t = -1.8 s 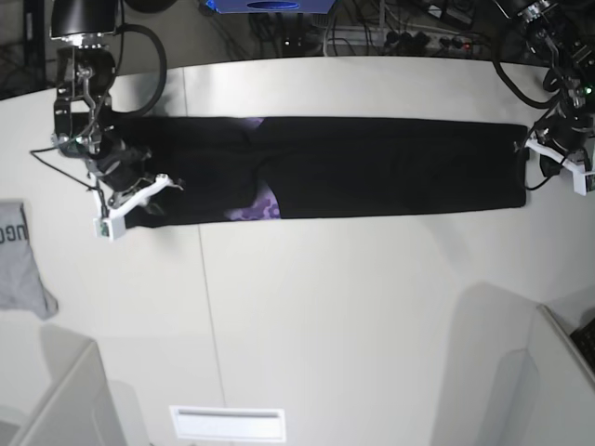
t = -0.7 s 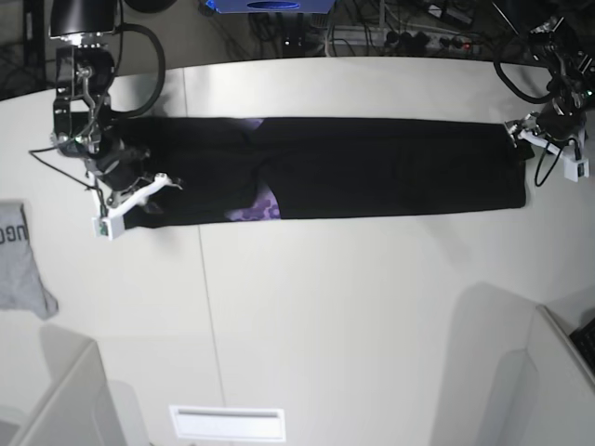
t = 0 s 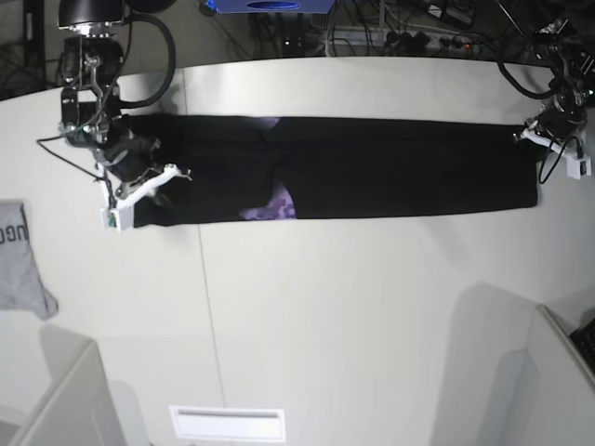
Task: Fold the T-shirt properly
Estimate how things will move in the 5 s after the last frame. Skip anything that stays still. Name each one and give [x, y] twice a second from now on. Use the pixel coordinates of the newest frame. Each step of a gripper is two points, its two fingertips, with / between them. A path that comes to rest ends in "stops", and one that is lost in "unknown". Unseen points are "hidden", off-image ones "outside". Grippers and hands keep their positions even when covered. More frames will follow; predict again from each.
black printed T-shirt: [330, 169] [339, 168] [332, 167] [316, 168] [304, 168] stops
robot's left gripper: [532, 161]/[529, 162] [557, 162]/[554, 163] [485, 174]/[481, 173] [391, 170]/[387, 169] [332, 173]/[328, 171] [335, 168]/[331, 167] [337, 174]/[327, 170] [281, 174]/[256, 159] [456, 197]/[456, 197] [494, 171]/[494, 171] [472, 168]/[472, 168]
robot's right gripper: [170, 209]/[170, 209] [173, 210]/[173, 210] [173, 211]/[173, 210] [173, 210]/[173, 210] [173, 210]/[173, 210] [173, 210]/[172, 210] [173, 211]/[172, 211] [174, 214]/[173, 214] [191, 218]/[172, 211] [162, 223]/[142, 206] [203, 195]/[179, 183]

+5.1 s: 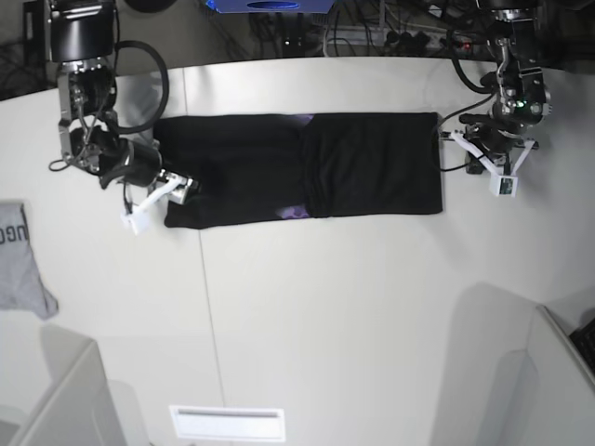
black printed T-shirt: [300, 168] [300, 173] [292, 177] [288, 178] [311, 176] [331, 173] [340, 170] stops
robot's left gripper: [466, 172]/[465, 172] [450, 176]/[450, 176] [397, 180]/[397, 180] [391, 179]/[391, 179] [389, 177]/[389, 177] [387, 169]/[387, 169] [387, 168]/[387, 168] [388, 165]/[387, 165] [398, 158]/[398, 158] [465, 145]/[465, 145] [510, 137]/[509, 137]
robot's right gripper: [210, 195]/[185, 183] [192, 192]/[191, 191] [184, 202]/[181, 201] [203, 222]/[200, 222] [266, 224]/[263, 223] [323, 215]/[320, 216] [363, 179]/[360, 180] [378, 184]/[375, 184] [375, 181]/[373, 182] [389, 179]/[362, 186] [437, 158]/[411, 175]

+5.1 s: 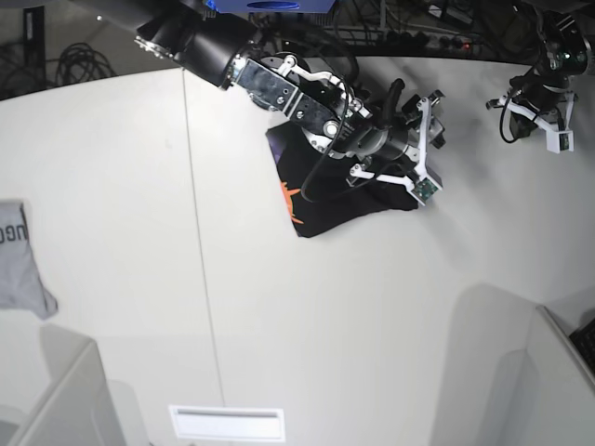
black printed T-shirt: [343, 167] [343, 167] [368, 155] [370, 151] [370, 151] [370, 151] [370, 151] [364, 150] [355, 155] [337, 178] [314, 169]
robot's left gripper: [513, 138]/[513, 138] [536, 137]/[536, 137] [535, 140]/[535, 140] [535, 138]/[535, 138] [486, 161]/[465, 156] [444, 162]/[402, 155] [420, 158]/[398, 155] [398, 160]/[393, 158] [385, 189]/[380, 183] [352, 217]/[350, 211] [308, 210]/[308, 203]
robot's right gripper: [442, 151]/[418, 170] [295, 215]/[295, 215] [326, 171]/[326, 171] [334, 178]/[334, 178] [334, 176]/[334, 176] [333, 174]/[333, 174] [249, 194]/[249, 194] [231, 192]/[231, 192] [179, 188]/[179, 188] [146, 187]/[146, 187] [140, 181]/[140, 181]

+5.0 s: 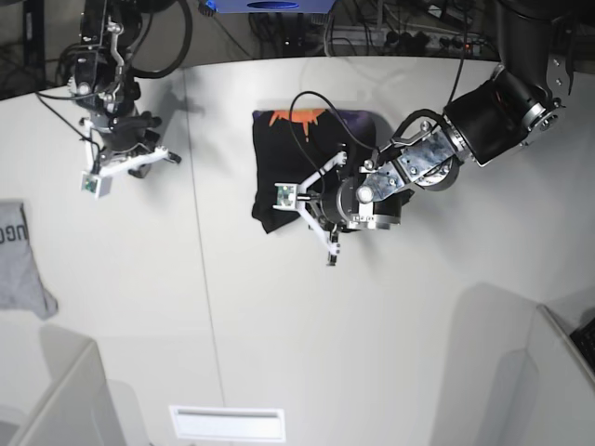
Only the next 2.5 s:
black printed T-shirt: [314, 169] [316, 176] [318, 182] stops
robot's left gripper: [308, 210]/[308, 203] [310, 205]/[311, 198] [302, 237]/[307, 210] [294, 321]/[292, 270] [376, 236]/[376, 236] [407, 91]/[407, 90]
robot's right gripper: [140, 181]/[140, 181] [151, 179]/[151, 179] [152, 179]/[152, 179] [152, 177]/[152, 177] [135, 150]/[135, 150] [146, 61]/[146, 61]

